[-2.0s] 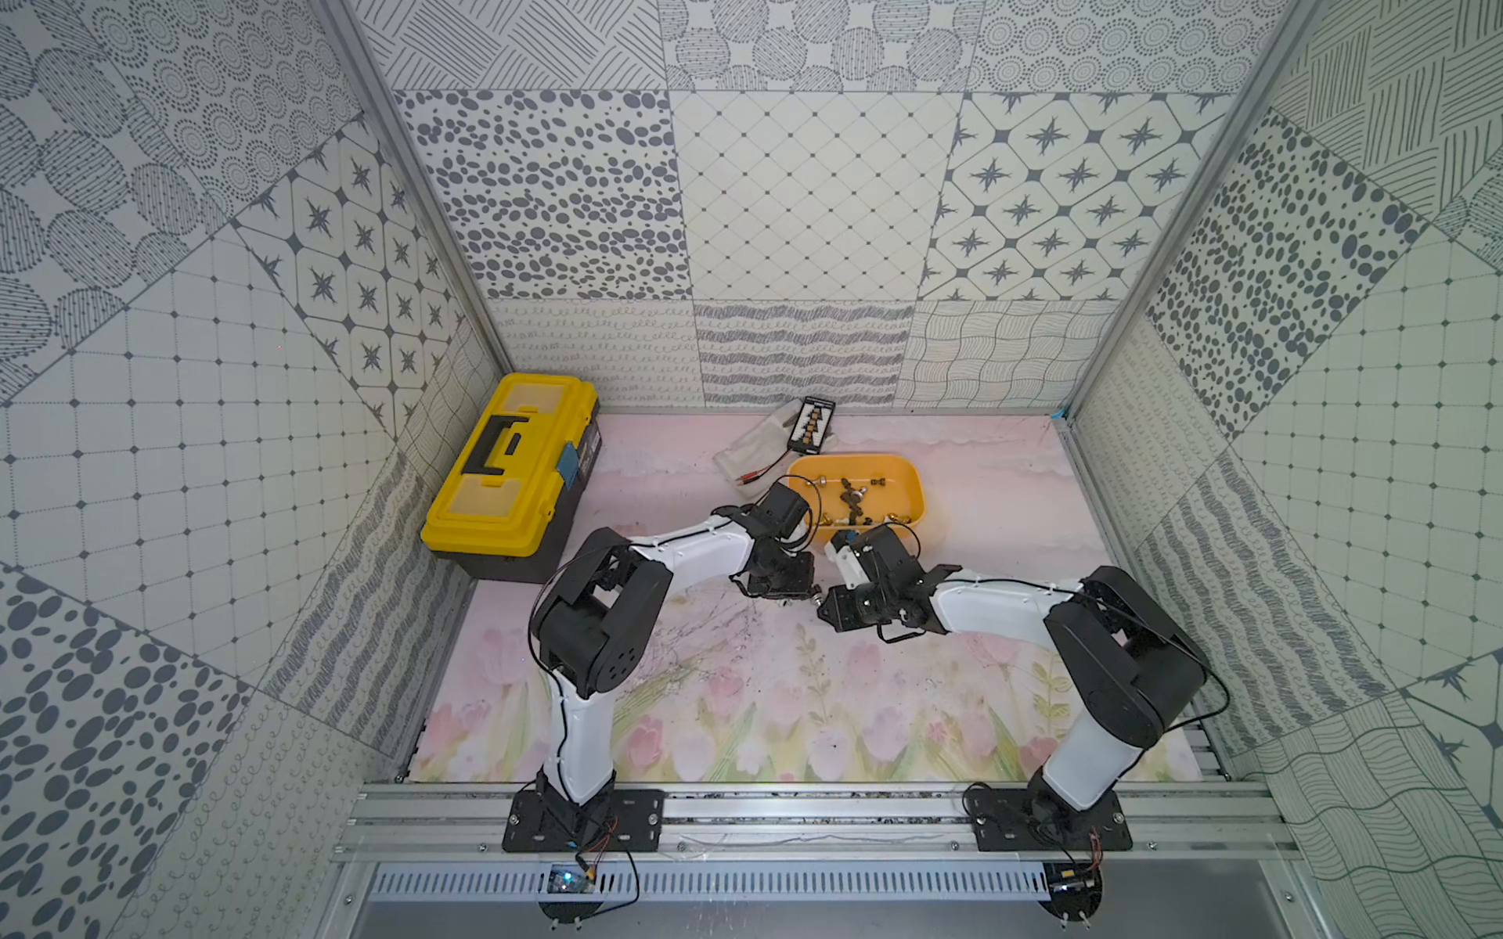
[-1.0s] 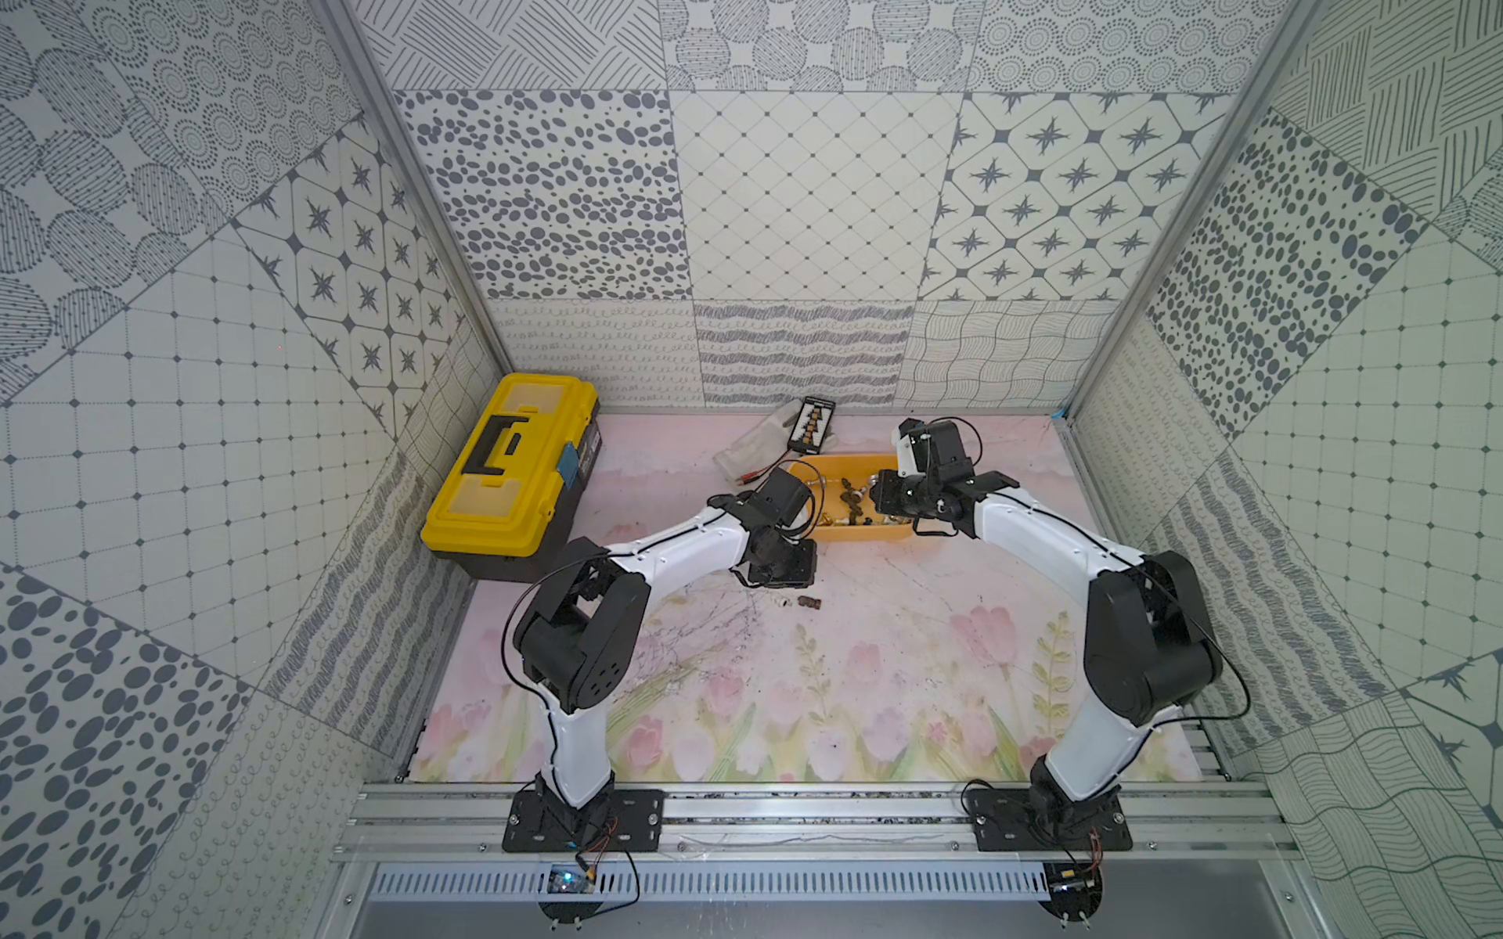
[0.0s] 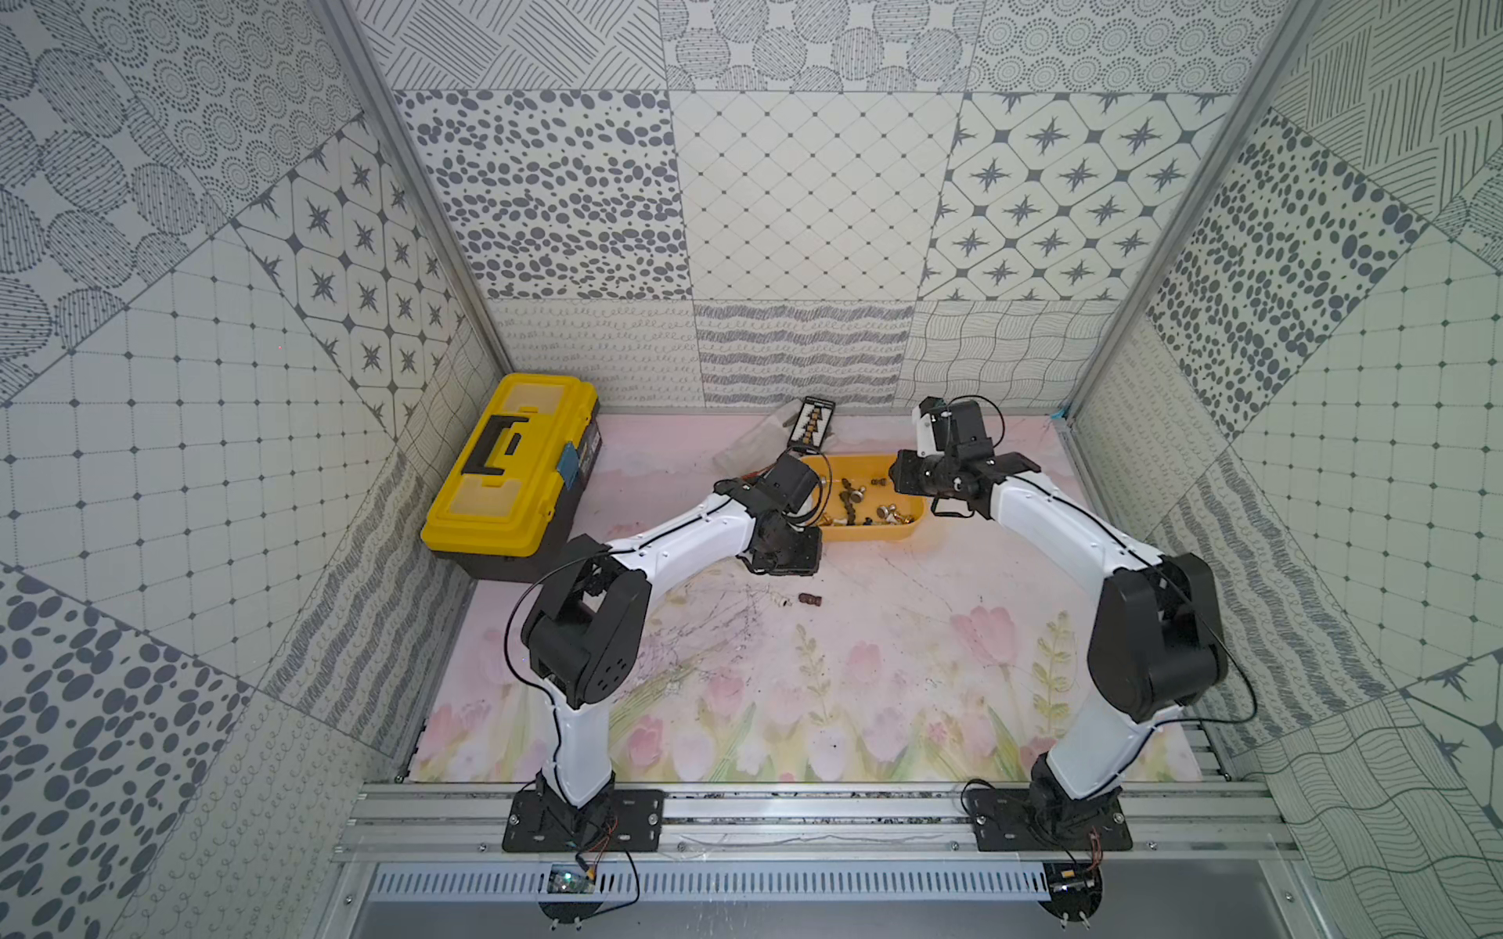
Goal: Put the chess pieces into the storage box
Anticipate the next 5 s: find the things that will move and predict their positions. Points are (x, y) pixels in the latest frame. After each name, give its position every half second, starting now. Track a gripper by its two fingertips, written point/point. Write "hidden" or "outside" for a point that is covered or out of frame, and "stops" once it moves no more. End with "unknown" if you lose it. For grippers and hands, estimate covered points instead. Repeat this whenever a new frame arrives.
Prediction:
dark brown chess piece: (808, 601) hidden hidden hidden hidden hidden hidden hidden (836, 502) hidden (836, 502)
robot's left gripper: (804, 570)/(817, 570) (804, 578)/(822, 583) (801, 598)/(817, 611) (812, 597)/(819, 605) (812, 594)/(817, 600) (844, 514)/(851, 520) (842, 465)/(849, 468) (829, 474)/(844, 480) (794, 463)/(814, 469) (708, 580)/(728, 583) (681, 611)/(702, 612)
robot's right gripper: (890, 472)/(904, 473) (913, 505)/(936, 507) (913, 506)/(937, 508) (913, 511)/(937, 514) (914, 511)/(938, 514) (921, 503)/(945, 507) (926, 492)/(951, 496) (916, 487)/(940, 490) (846, 513)/(872, 505) (796, 568)/(817, 557) (781, 598)/(798, 588)

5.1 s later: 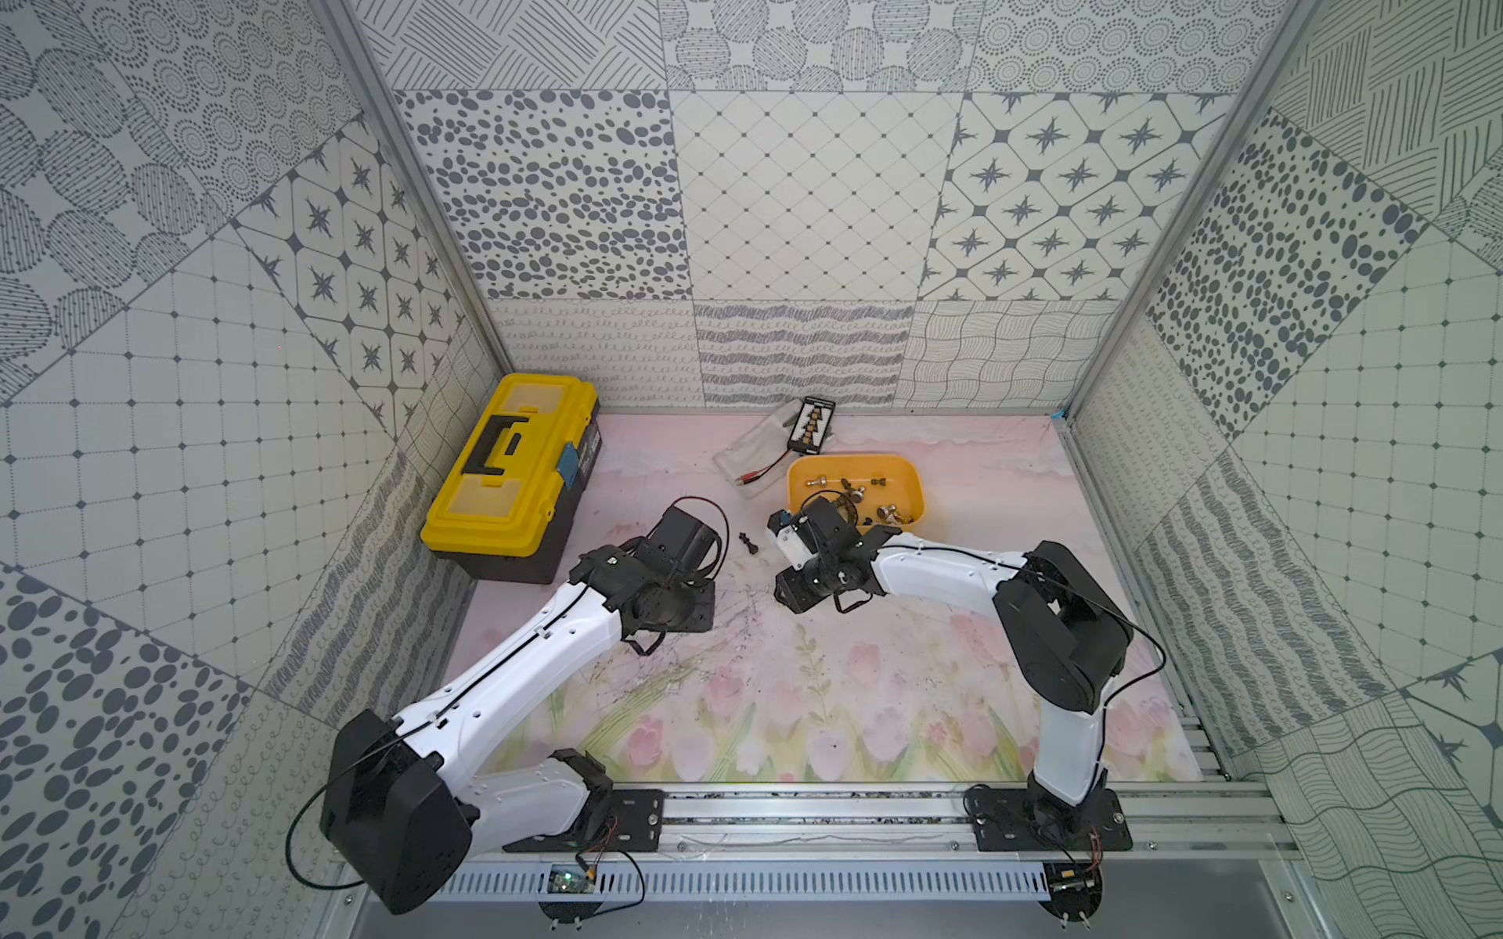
robot's left gripper: (682, 610)/(703, 610) (686, 615)/(707, 615) (689, 613)/(709, 613) (692, 611)/(713, 611) (713, 591)/(732, 591) (738, 551)/(755, 551) (744, 536)/(762, 536) (745, 524)/(764, 523) (738, 544)/(755, 542) (740, 552)/(745, 552) (754, 537)/(760, 536)
robot's right gripper: (776, 597)/(792, 587) (776, 602)/(784, 596) (775, 607)/(785, 599) (781, 594)/(788, 589) (846, 480)/(853, 479) (822, 464)/(833, 463) (813, 474)/(827, 473) (831, 467)/(847, 466) (831, 471)/(847, 470) (845, 469)/(862, 468) (864, 481)/(882, 479)

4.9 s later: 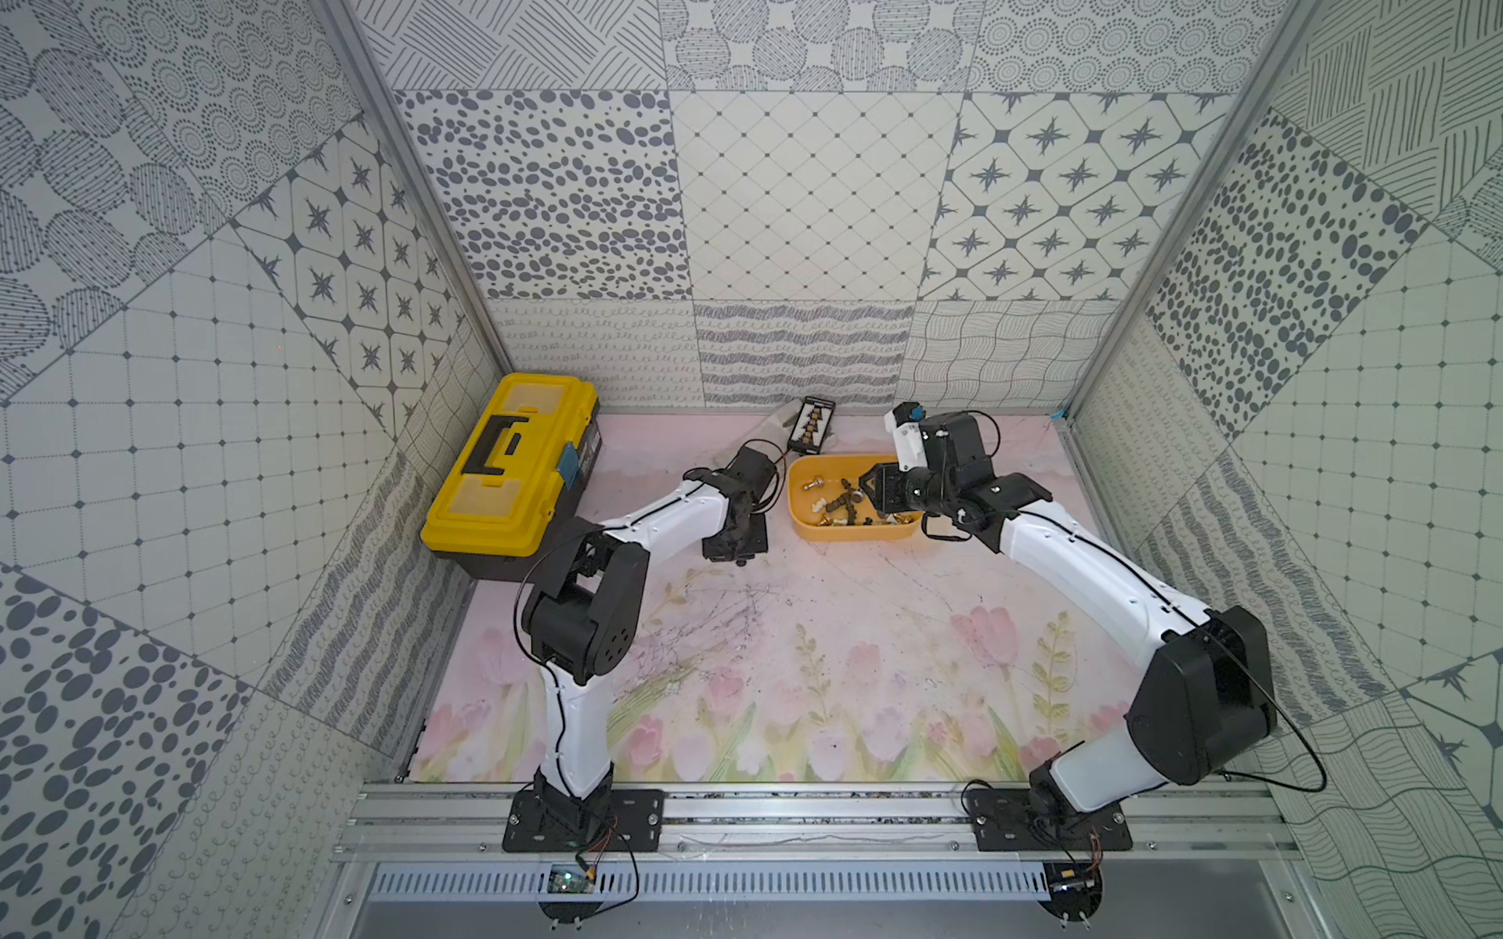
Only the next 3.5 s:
robot's left gripper: (740, 553)/(745, 553) (804, 487)/(810, 487) (820, 464)/(834, 465) (781, 454)/(797, 455) (624, 565)/(663, 563) (596, 569)/(632, 564) (615, 556)/(649, 554) (630, 566)/(670, 568)
robot's right gripper: (860, 481)/(878, 480) (878, 476)/(896, 476) (886, 478)/(904, 477) (936, 472)/(958, 473) (1014, 546)/(1046, 558) (1010, 535)/(1043, 544) (973, 530)/(1005, 531) (962, 531)/(1011, 532)

